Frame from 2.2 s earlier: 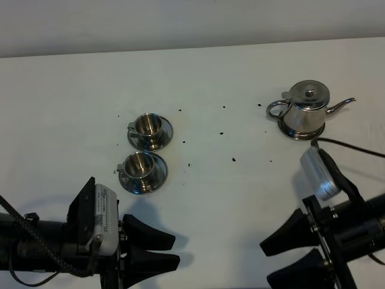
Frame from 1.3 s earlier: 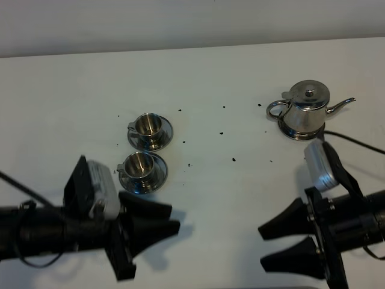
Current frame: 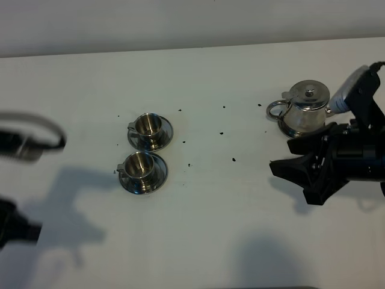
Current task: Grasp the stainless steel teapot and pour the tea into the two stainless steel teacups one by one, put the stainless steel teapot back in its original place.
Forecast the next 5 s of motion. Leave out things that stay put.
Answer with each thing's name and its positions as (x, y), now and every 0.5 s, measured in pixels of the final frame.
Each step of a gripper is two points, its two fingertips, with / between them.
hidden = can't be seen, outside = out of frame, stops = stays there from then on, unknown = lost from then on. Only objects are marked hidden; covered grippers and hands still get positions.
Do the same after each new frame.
right gripper: (289, 146)/(271, 167) (282, 145)/(266, 167) (277, 148)/(263, 170) (275, 143)/(260, 165) (264, 118)/(248, 139) (250, 82)/(232, 103) (236, 59)/(221, 80) (238, 79)/(232, 100) (250, 95)/(247, 115) (259, 100)/(256, 121) (268, 109)/(262, 131)

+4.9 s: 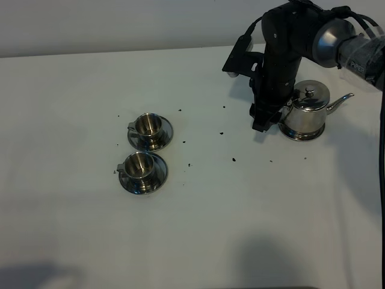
stainless steel teapot: (306, 110) (308, 110) (311, 111) (317, 112) (319, 113) (319, 115) stops
round steel teapot saucer: (302, 123) (303, 125) (307, 125) (311, 125) (314, 127) hidden hidden hidden hidden (314, 131) (314, 131)
right gripper: (266, 107)/(260, 129) (275, 115)/(265, 137) (282, 121)/(270, 142) (289, 133)/(274, 155) (297, 143)/(282, 166) (307, 149)/(291, 172) (315, 151)/(299, 174) (323, 154)/(307, 176) (346, 129)/(323, 149) (365, 108)/(337, 127) (364, 110)/(336, 128)

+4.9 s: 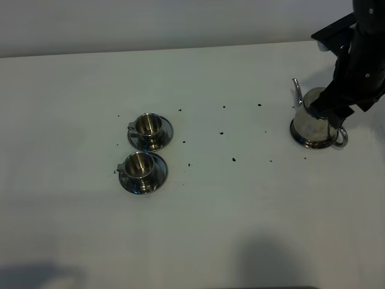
right gripper: (365, 110)/(336, 127) (361, 113)/(334, 130) (357, 117)/(331, 133) (359, 119)/(333, 135) (361, 121)/(335, 137) (361, 128)/(336, 144) (357, 126)/(333, 142) (350, 127)/(335, 139) (347, 128)/(335, 137) (345, 128)/(335, 136) (342, 128)/(335, 135)

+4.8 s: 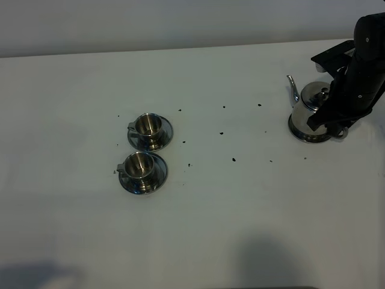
stainless steel teapot: (315, 111) (314, 110) (312, 101) (290, 88) (234, 77) (206, 99) (201, 105) (197, 107) (193, 103) (191, 98) (192, 95)
right gripper: (343, 128)/(335, 135) (342, 127)/(334, 134) (339, 120)/(332, 127) (318, 107)/(311, 113) (264, 92)/(259, 98) (237, 106)/(235, 112) (231, 105)/(230, 111) (226, 101)/(225, 107) (221, 92)/(221, 98) (217, 83)/(219, 89) (217, 77)/(219, 82)

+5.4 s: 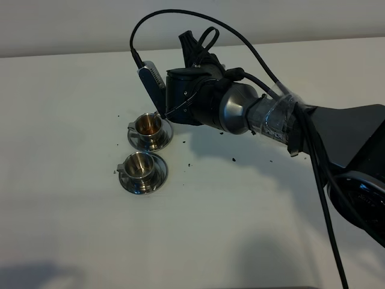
stainless steel teapot: (194, 92) (194, 89) (192, 88) (190, 86) (189, 89) (189, 96) (189, 95) (192, 95) (203, 111) (213, 128) (199, 147)
right gripper: (217, 72)/(219, 77) (214, 67)/(217, 72) (211, 64)/(215, 68) (208, 61)/(211, 66) (209, 66)/(212, 70) (214, 78)/(216, 83) (218, 91)/(218, 96) (225, 103)/(222, 109) (238, 121)/(234, 127) (251, 138)/(247, 144) (235, 148)/(234, 155)

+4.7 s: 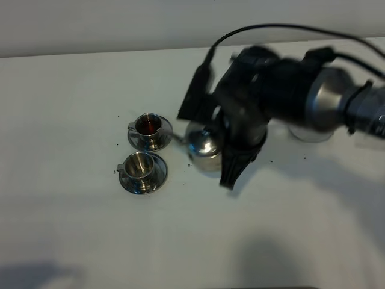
stainless steel teapot: (206, 146) (193, 148) (196, 146) (189, 140) (181, 135) (177, 131) (173, 127) (171, 124) (169, 121) (168, 119) (168, 118)
right gripper: (244, 152)/(242, 159) (228, 145)/(227, 151) (227, 133)/(228, 140) (216, 121)/(219, 126) (206, 114)/(209, 119) (199, 108)/(203, 112) (192, 101)/(196, 106) (189, 96)/(193, 100) (186, 91)/(190, 95) (183, 87)/(188, 90) (183, 85)/(188, 89)

